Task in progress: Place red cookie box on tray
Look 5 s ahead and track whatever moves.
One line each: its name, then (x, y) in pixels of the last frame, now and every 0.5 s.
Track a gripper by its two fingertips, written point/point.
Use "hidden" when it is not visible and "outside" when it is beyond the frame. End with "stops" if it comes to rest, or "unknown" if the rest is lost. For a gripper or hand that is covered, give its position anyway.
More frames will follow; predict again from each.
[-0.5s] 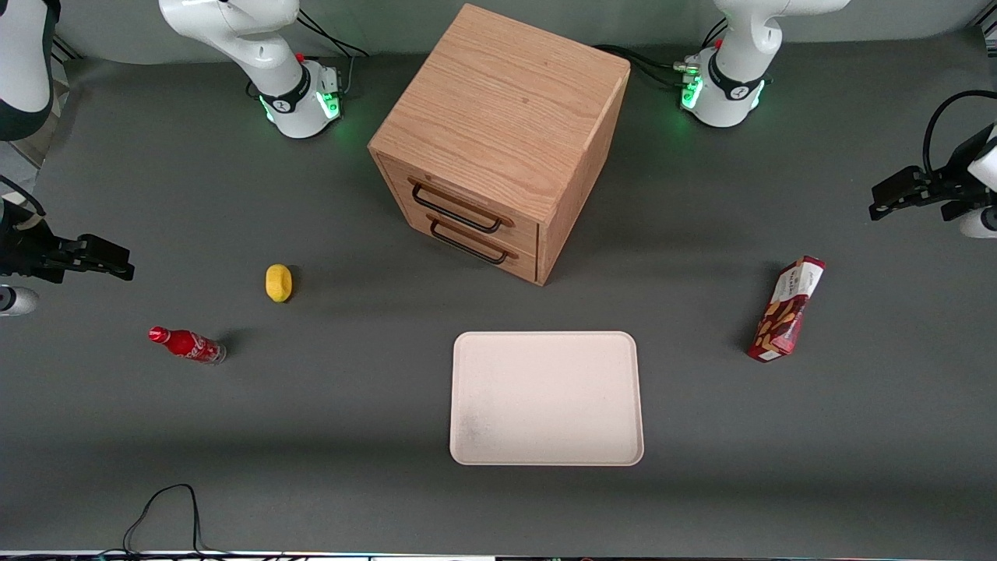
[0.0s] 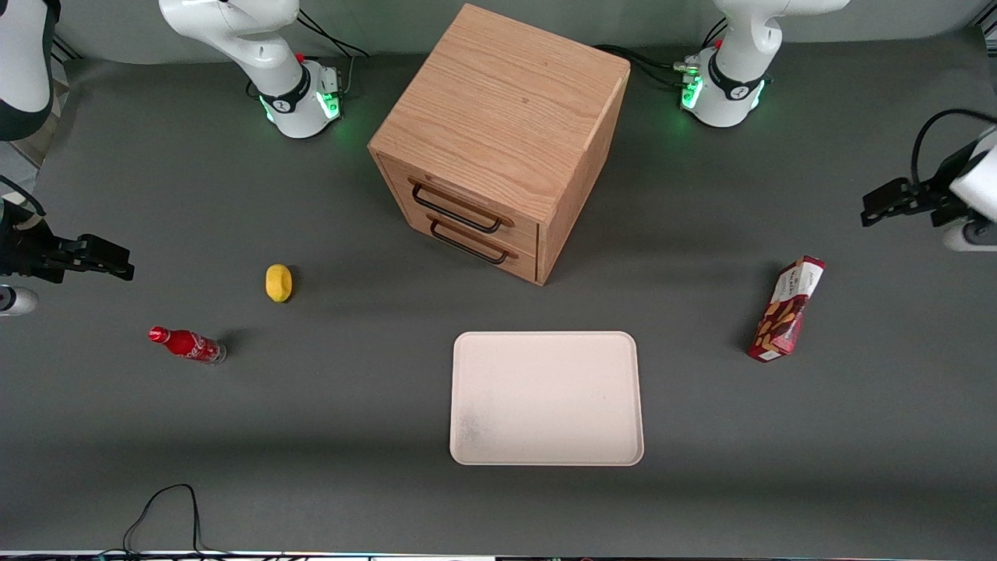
red cookie box: (787, 309) (787, 309) (787, 309) (787, 309) (798, 324) (785, 316) (709, 351) (639, 380) (612, 388) stops
right gripper: (863, 199)/(863, 223) (834, 231)/(844, 251) (805, 263)/(824, 279) (778, 294)/(806, 306) (786, 306)/(813, 317) (775, 295)/(805, 305) (693, 335)/(727, 338) (621, 371)/(653, 371) (594, 382)/(627, 382) (625, 370)/(653, 372) (730, 307)/(742, 318)

